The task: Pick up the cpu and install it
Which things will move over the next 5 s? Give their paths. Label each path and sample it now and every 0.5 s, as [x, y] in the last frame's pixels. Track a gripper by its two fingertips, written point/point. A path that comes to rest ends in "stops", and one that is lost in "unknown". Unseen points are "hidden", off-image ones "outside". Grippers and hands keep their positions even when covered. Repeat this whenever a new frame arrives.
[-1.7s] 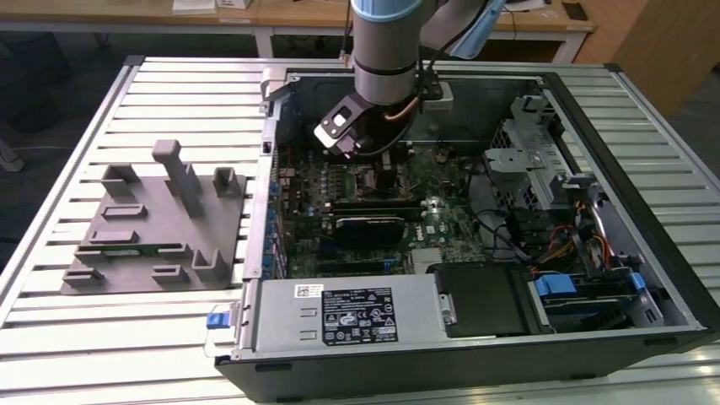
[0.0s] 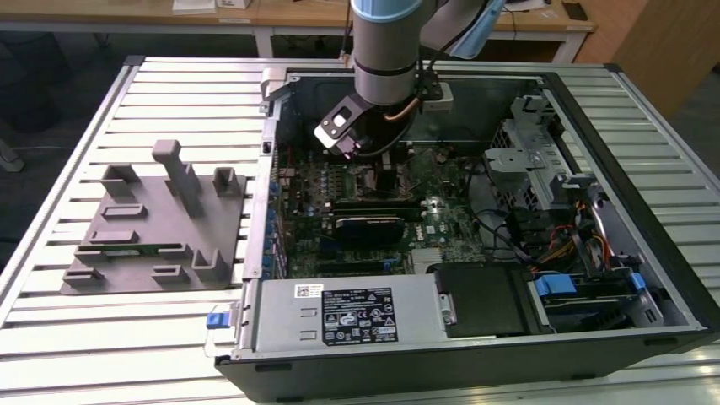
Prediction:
gripper: [382, 193]/[379, 173] [382, 195]/[379, 171] [382, 194]/[379, 170] [382, 191]/[380, 167] [383, 187]/[380, 163] [383, 185]/[381, 162] [383, 185]/[381, 162] [383, 182]/[381, 167] [382, 177]/[381, 173] stops

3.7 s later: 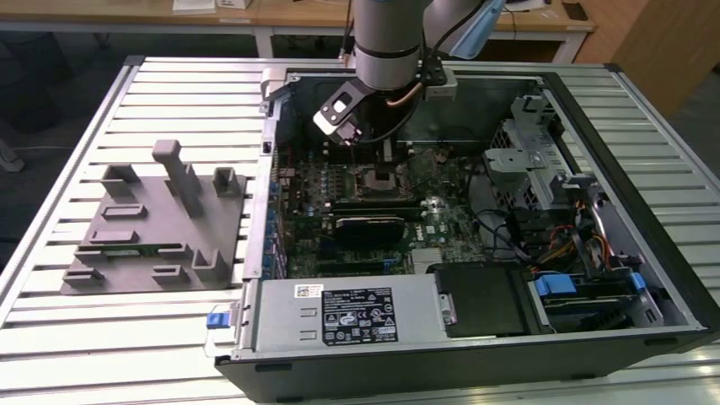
gripper: [382, 181]/[381, 168] [382, 175]/[382, 174] [382, 175]/[382, 174] [382, 172]/[382, 172] [383, 167]/[383, 167] [383, 164]/[383, 164] stops

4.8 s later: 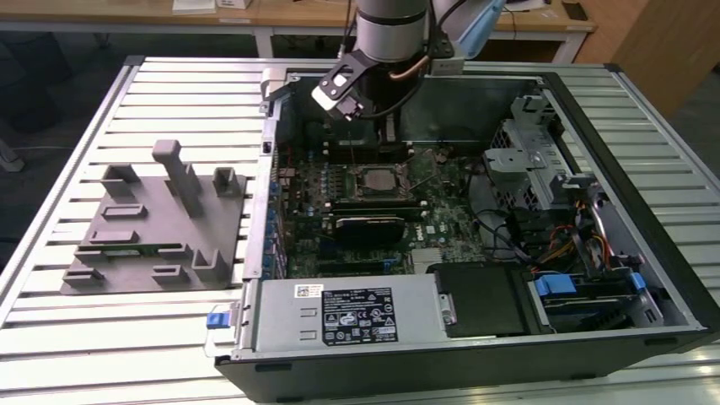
gripper: [384, 159]/[384, 159] [384, 156]/[384, 156] [385, 155]/[384, 155] [386, 155]/[386, 155] [390, 155]/[390, 155] [395, 155]/[395, 155] [401, 155]/[401, 155] [407, 155]/[407, 155] [413, 155]/[413, 154] [420, 155]/[420, 154] [427, 155]/[427, 154]

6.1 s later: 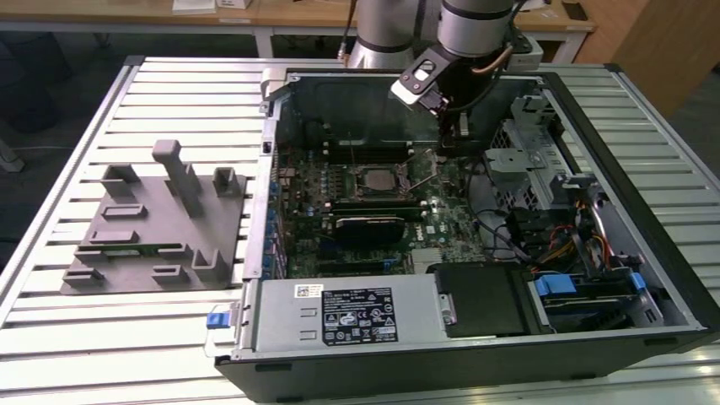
gripper: [443, 154]/[443, 154] [446, 155]/[446, 155] [448, 157]/[448, 157] [449, 161]/[449, 161] [447, 164]/[447, 164] [446, 165]/[446, 164] [445, 165]/[445, 164] [441, 164]/[441, 164] [437, 164]/[437, 164] [434, 164]/[434, 163] [431, 164]/[431, 163]

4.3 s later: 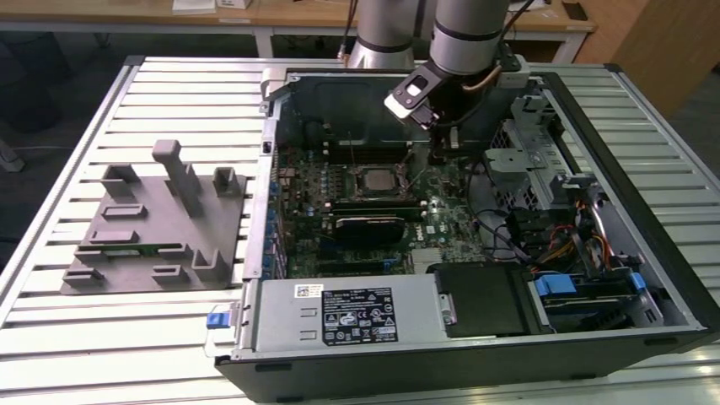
metal CPU socket load plate: [415, 168] [413, 167] [411, 167] [410, 167] [407, 166] [404, 166] [401, 166] [392, 171] [382, 178] stops
gripper: [435, 164]/[435, 163] [432, 164]/[432, 163] [429, 163]/[429, 163] [426, 163]/[426, 163] [423, 163]/[423, 163] [419, 163]/[419, 163] [414, 163]/[414, 163] [408, 163]/[408, 163] [408, 163]/[408, 163] [406, 163]/[405, 163] [401, 164]/[401, 164]

